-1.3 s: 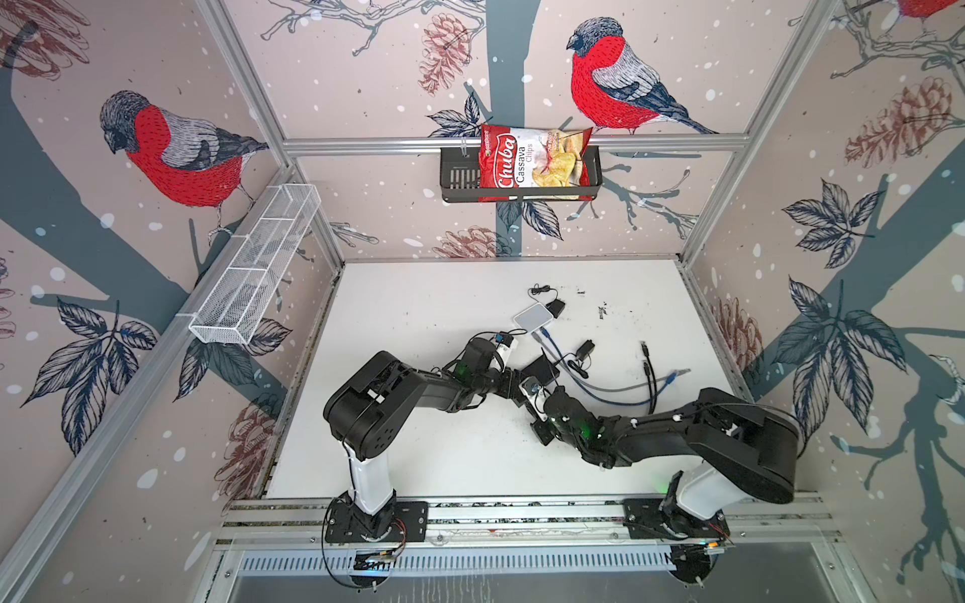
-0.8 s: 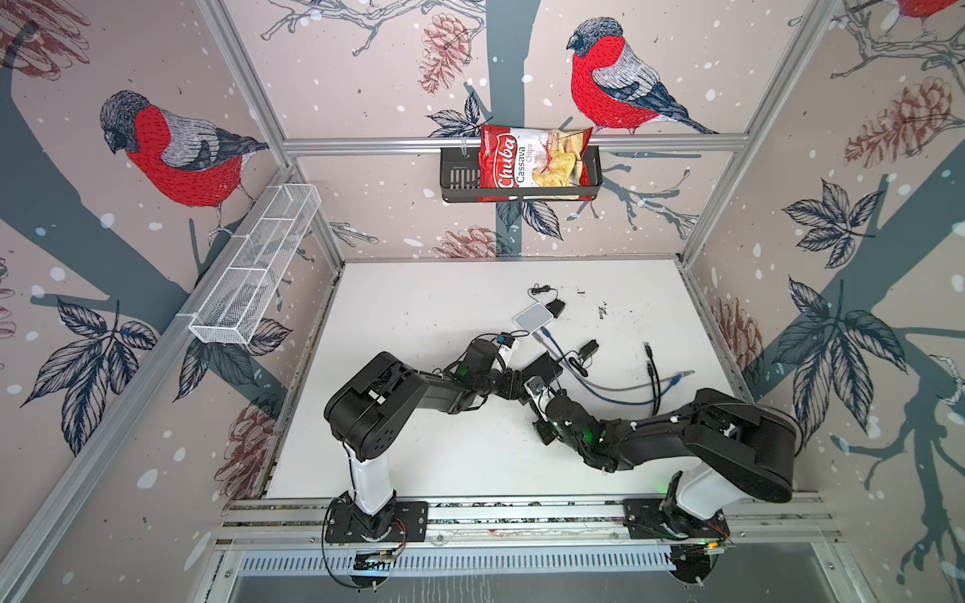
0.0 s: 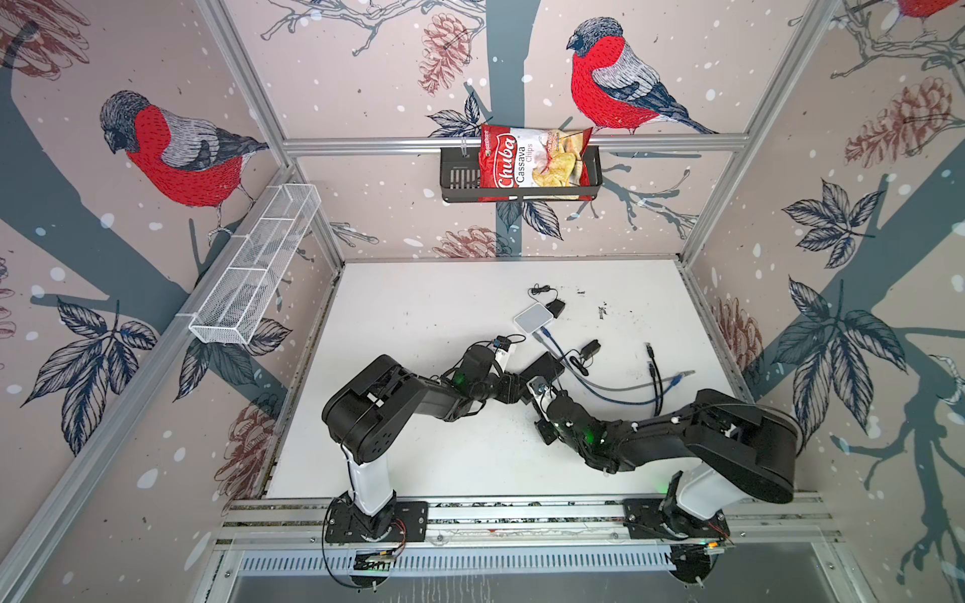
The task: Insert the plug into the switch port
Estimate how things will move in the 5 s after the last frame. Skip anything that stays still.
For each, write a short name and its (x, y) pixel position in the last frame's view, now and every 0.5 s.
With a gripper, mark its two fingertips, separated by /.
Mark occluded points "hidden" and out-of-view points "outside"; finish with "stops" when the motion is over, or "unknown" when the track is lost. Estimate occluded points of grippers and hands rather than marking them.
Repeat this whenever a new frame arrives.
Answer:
robot's left gripper: (517, 380)/(532, 386) (519, 380)/(534, 386) (519, 377)/(534, 383) (521, 375)/(536, 381) (521, 374)/(536, 380) (514, 370)/(540, 380) (503, 367)/(530, 376) (473, 346)/(504, 352) (408, 333)/(444, 330) (370, 348)/(406, 341) (367, 346)/(404, 340)
robot's right gripper: (535, 404)/(538, 401) (537, 403)/(540, 400) (536, 398)/(540, 395) (537, 397)/(540, 394) (535, 393)/(538, 390) (530, 392)/(534, 388) (516, 401)/(542, 376) (536, 372)/(567, 351) (586, 341)/(621, 332) (611, 343)/(648, 339) (623, 354)/(660, 351)

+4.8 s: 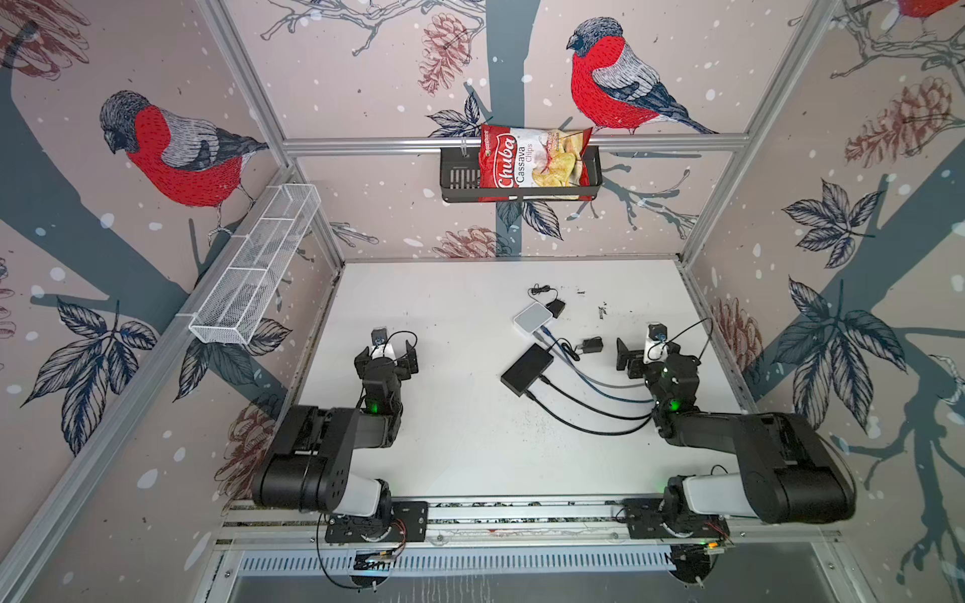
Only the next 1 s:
robot's right gripper: (619, 341)/(656, 338) (631, 335)/(669, 336) (640, 332)/(678, 340)

